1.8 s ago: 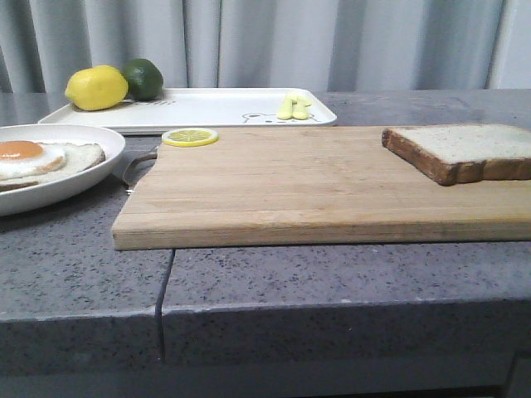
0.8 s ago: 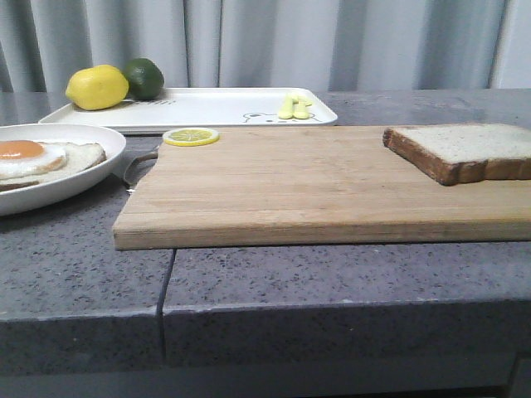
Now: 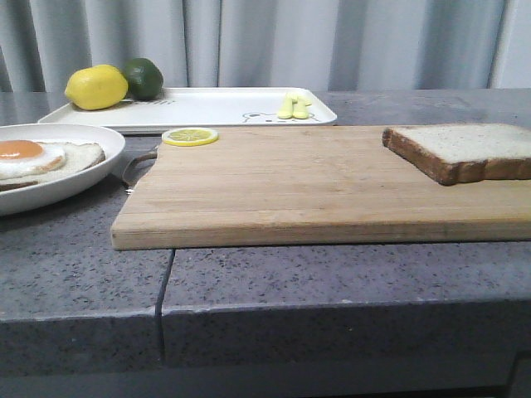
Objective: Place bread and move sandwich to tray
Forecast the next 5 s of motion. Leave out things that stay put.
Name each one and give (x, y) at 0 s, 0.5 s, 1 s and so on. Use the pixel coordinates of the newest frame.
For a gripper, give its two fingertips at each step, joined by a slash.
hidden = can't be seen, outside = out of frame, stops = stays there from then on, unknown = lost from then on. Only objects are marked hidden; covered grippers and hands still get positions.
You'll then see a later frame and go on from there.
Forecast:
white bread slice: (470, 153) (470, 153) (470, 153) (470, 153) (470, 153) (470, 153) (470, 152) (468, 137) (463, 101) hidden hidden
right gripper: outside outside outside outside outside (515, 136)/(529, 170) (517, 143)/(529, 172) (526, 123)/(529, 149) (529, 69)/(529, 95) outside outside

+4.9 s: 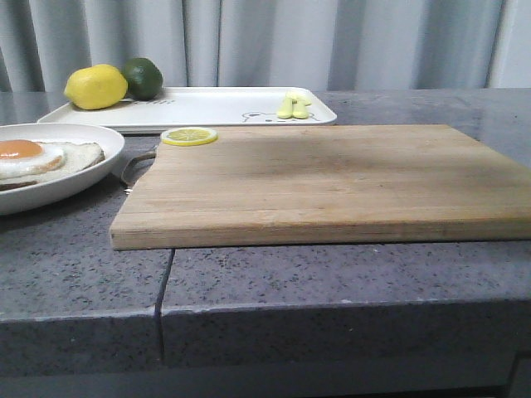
white bread slice: hidden (56, 11) (40, 63) (23, 116) (18, 129) (26, 140) (30, 144) stops
right gripper: outside (133, 0)/(148, 3) (105, 48)/(119, 59) (77, 96)/(90, 116) (63, 105)/(85, 130) (73, 57)/(117, 97) outside outside outside outside outside

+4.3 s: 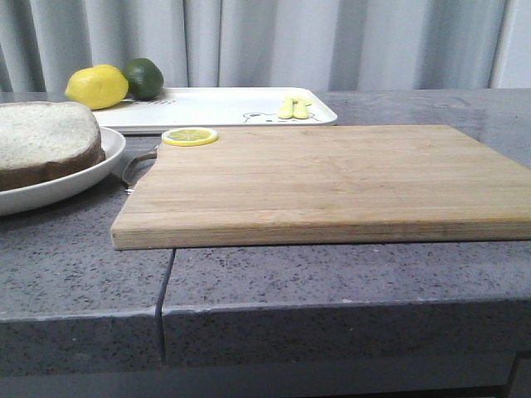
white bread slice: (30, 144) (30, 144) (30, 144) (30, 144) (30, 144) (30, 144) (30, 144) (30, 144) (34, 143) (44, 113) (74, 75)
round white plate: (22, 167) (22, 167) (22, 167) (22, 167) (22, 167) (22, 167) (22, 167) (22, 167) (27, 166) (35, 138) (64, 99)

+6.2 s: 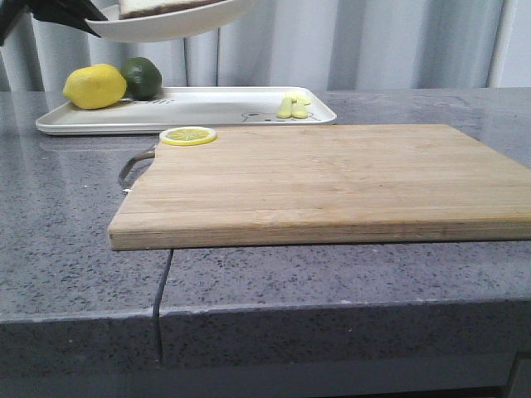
white bread slice: (176, 0) (210, 41) (216, 74) (212, 85) stops
round white plate: (169, 15) (198, 61) (203, 92) (199, 101) stops
left gripper: (108, 20)/(101, 36) (140, 65)/(134, 81) (147, 93)/(141, 105) (143, 101)/(136, 110) (143, 101)/(135, 110) (147, 95)/(128, 110) (142, 85)/(119, 101) outside outside outside outside

